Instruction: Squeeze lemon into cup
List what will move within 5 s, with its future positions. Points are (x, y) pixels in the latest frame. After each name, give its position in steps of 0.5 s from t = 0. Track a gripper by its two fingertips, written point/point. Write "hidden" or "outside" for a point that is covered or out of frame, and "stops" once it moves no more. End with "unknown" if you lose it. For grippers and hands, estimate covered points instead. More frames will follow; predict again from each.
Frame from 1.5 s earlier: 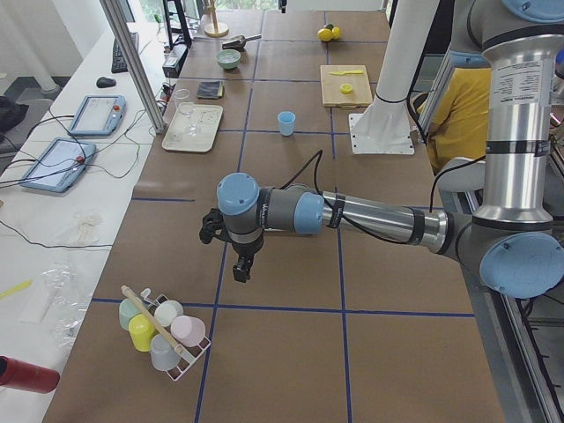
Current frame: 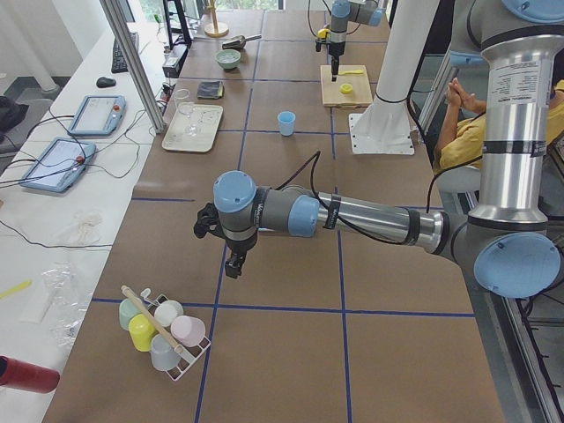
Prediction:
yellow lemon slice: (346, 86) (346, 86) (346, 86) (346, 86) (346, 86) (346, 86) (346, 87) (345, 87) (342, 84) (335, 83) (319, 89)
robot's right gripper: (334, 83)/(333, 75) (343, 90)/(342, 81) (344, 92)/(343, 83) (345, 93)/(344, 84) (346, 93)/(345, 85) (346, 94)/(345, 86) (346, 93)/(345, 86) (344, 91)/(344, 87) (343, 88)/(343, 84) (337, 85)/(337, 81) (324, 90)/(325, 86)

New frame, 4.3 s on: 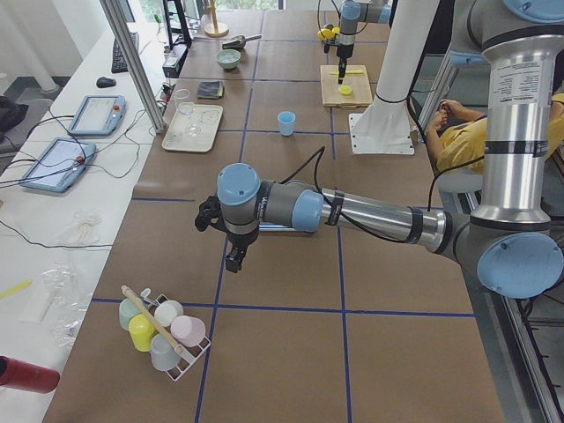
yellow lemon slice: (340, 81) (324, 87) (308, 94) (296, 101) (289, 109) hidden hidden hidden hidden hidden hidden
robot's left gripper: (238, 267)/(251, 240) (238, 267)/(251, 239) (238, 267)/(252, 239) (241, 266)/(255, 238) (242, 264)/(255, 237) (242, 263)/(255, 236) (241, 261)/(255, 234) (246, 244)/(258, 219) (259, 234)/(266, 212) (266, 239)/(270, 219) (267, 239)/(271, 222)
robot's right gripper: (339, 86)/(339, 82) (330, 87)/(331, 84) (307, 99)/(309, 95) (289, 110)/(292, 106) (285, 116)/(288, 111) (283, 118)/(288, 112) (283, 117)/(290, 109) (291, 98)/(297, 91) (294, 79)/(298, 72) stops

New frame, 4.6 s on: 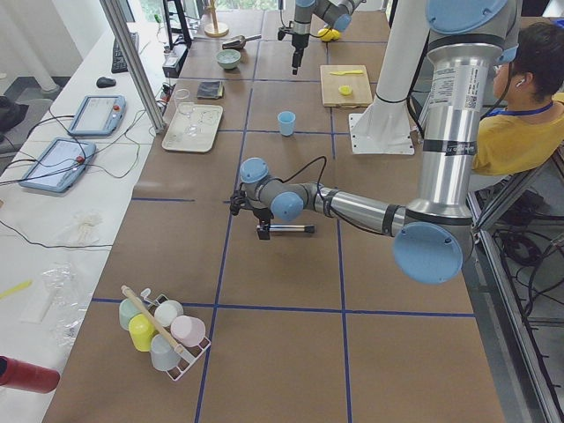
metal muddler with black tip: (285, 228) (285, 228) (285, 228) (285, 228) (285, 228) (282, 210) (278, 176) (276, 143) (274, 110) (274, 90) (277, 95)
robot's left gripper: (267, 239)/(271, 220) (268, 239)/(272, 222) (269, 239)/(273, 223) (270, 238)/(274, 223) (271, 233)/(273, 226) (264, 221)/(266, 215) (263, 174)/(266, 168) (261, 117)/(265, 112) (262, 84)/(267, 80) (263, 79)/(268, 76) (270, 83)/(275, 79)
robot's right gripper: (294, 76)/(298, 69) (295, 76)/(298, 69) (295, 77)/(298, 69) (295, 77)/(298, 69) (295, 77)/(299, 69) (296, 76)/(299, 69) (296, 76)/(299, 69) (296, 76)/(299, 68) (291, 71)/(295, 63) (285, 60)/(287, 52) (281, 47)/(283, 40)

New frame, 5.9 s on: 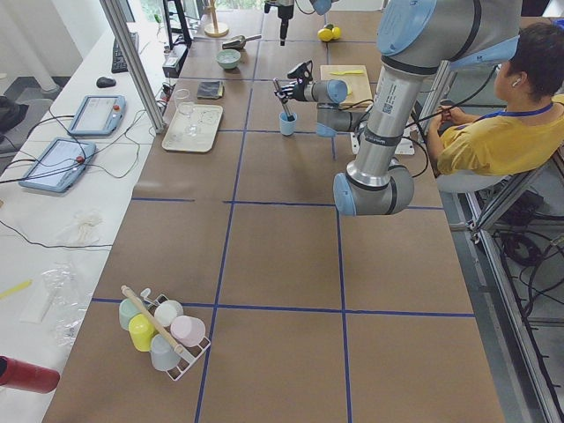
metal muddler with black tip: (284, 103) (284, 99) (284, 94) (275, 77) (271, 100) (272, 148) (272, 193) (274, 216) (275, 229) stops
robot's left gripper: (276, 94)/(280, 90) (275, 97)/(279, 94) (276, 92)/(280, 89) (267, 67)/(272, 64) (256, 82)/(261, 79) (254, 137)/(257, 132) (259, 200)/(260, 195) (261, 229)/(262, 223) (261, 235)/(263, 229) (263, 239)/(264, 233) (262, 241)/(265, 229)

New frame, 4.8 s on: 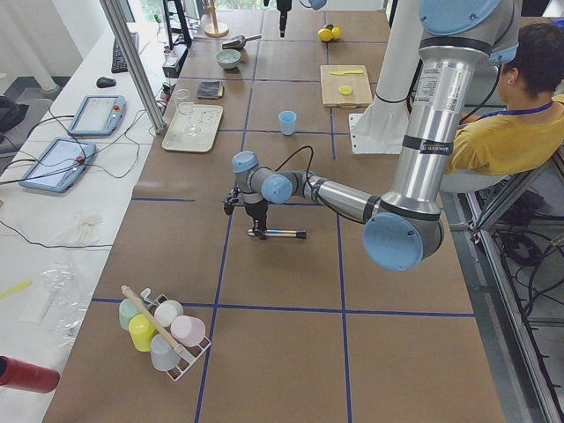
robot's left gripper: (263, 239)/(264, 233) (256, 237)/(260, 220) (226, 237)/(235, 214) (232, 277)/(241, 248) (249, 291)/(256, 261) (255, 290)/(263, 260) (256, 289)/(264, 259) (252, 286)/(260, 256) (260, 296)/(266, 266) (260, 307)/(266, 276) (260, 310)/(266, 279)
robot's right gripper: (282, 39)/(283, 31) (282, 39)/(283, 31) (279, 28)/(279, 20) (282, 16)/(281, 10) (286, 16)/(286, 10) stops

